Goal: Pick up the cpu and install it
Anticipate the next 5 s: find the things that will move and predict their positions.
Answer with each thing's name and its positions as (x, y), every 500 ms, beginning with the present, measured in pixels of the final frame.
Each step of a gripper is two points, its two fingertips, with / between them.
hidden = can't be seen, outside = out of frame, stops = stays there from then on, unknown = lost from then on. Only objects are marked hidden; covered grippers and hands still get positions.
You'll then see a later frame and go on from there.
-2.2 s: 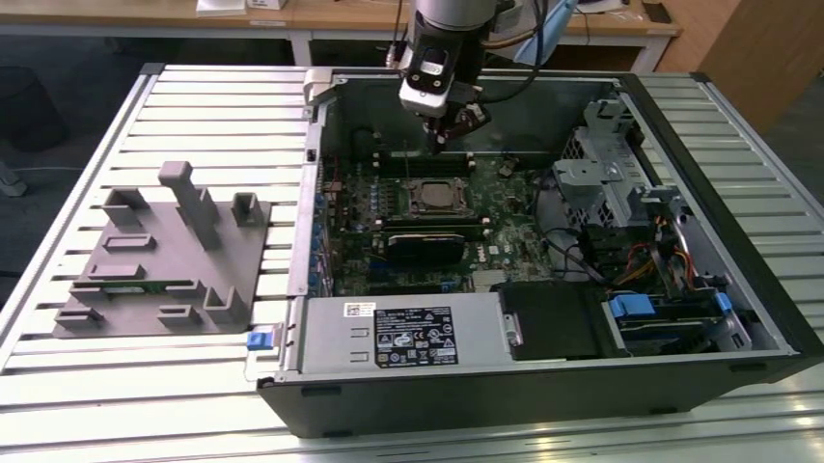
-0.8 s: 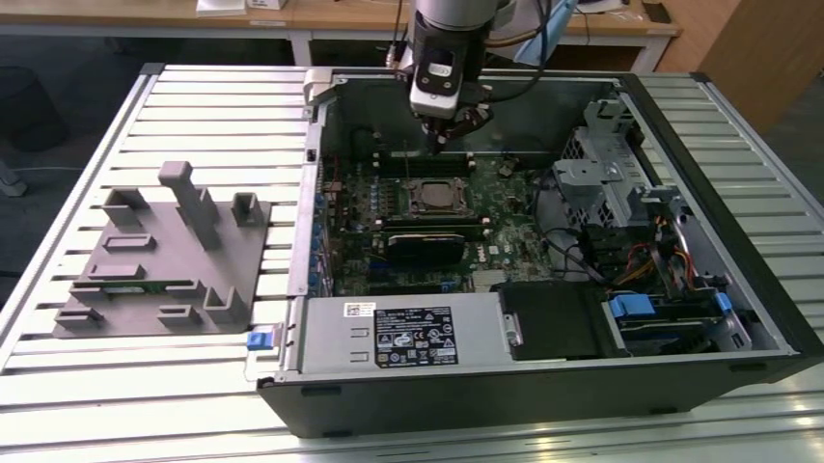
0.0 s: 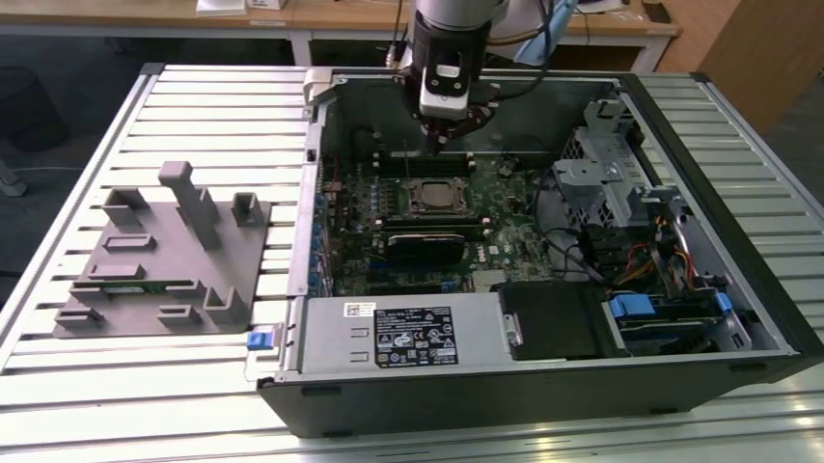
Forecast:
gripper: (434, 159)/(434, 159) (434, 159)/(434, 159) (433, 159)/(433, 159) (433, 160)/(433, 160) (433, 160)/(432, 160) (431, 161)/(431, 161) (426, 162)/(426, 162) (425, 163)/(425, 163) (425, 164)/(424, 164) (422, 165)/(421, 165) (414, 166)/(413, 166)

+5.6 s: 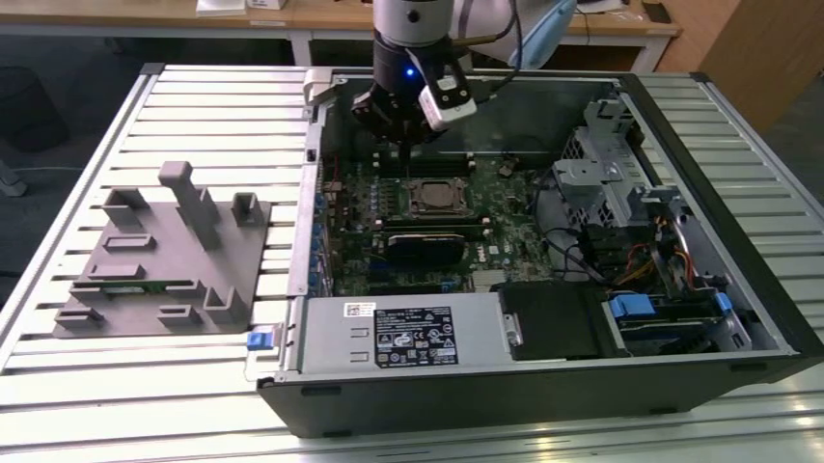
thin metal CPU socket lever: (407, 162) (407, 162) (407, 162) (407, 162) (407, 162) (407, 162) (408, 162) (409, 162) (412, 162) (418, 165) (423, 167)
gripper: (405, 169)/(404, 169) (402, 172)/(402, 172) (400, 170)/(400, 170) (397, 166)/(396, 166) (396, 162)/(395, 162) (395, 158)/(395, 158) (398, 157)/(398, 157) (402, 156)/(401, 156) (409, 156)/(408, 156) stops

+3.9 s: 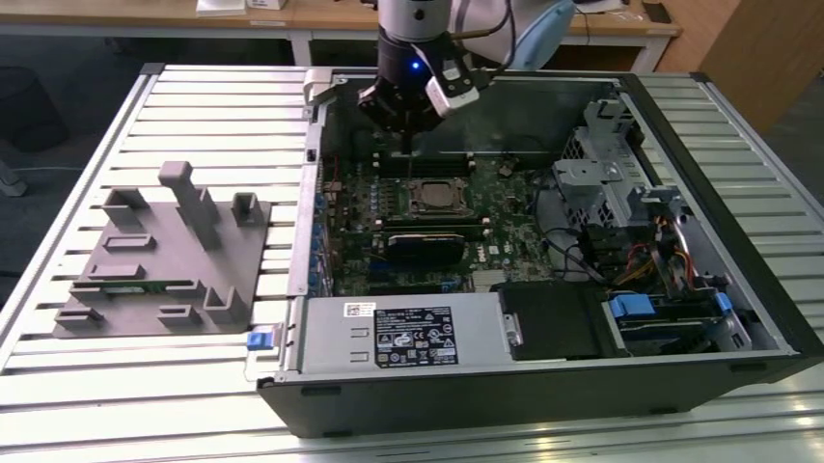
thin metal CPU socket lever: (411, 162) (416, 164) (422, 166) (428, 168) stops
gripper: (407, 156)/(406, 156) (415, 156)/(414, 156) (414, 154)/(414, 154) (415, 157)/(415, 157) (420, 159)/(420, 159) (424, 163)/(423, 163) (427, 164)/(426, 164) (430, 165)/(429, 165) (432, 165)/(432, 165) stops

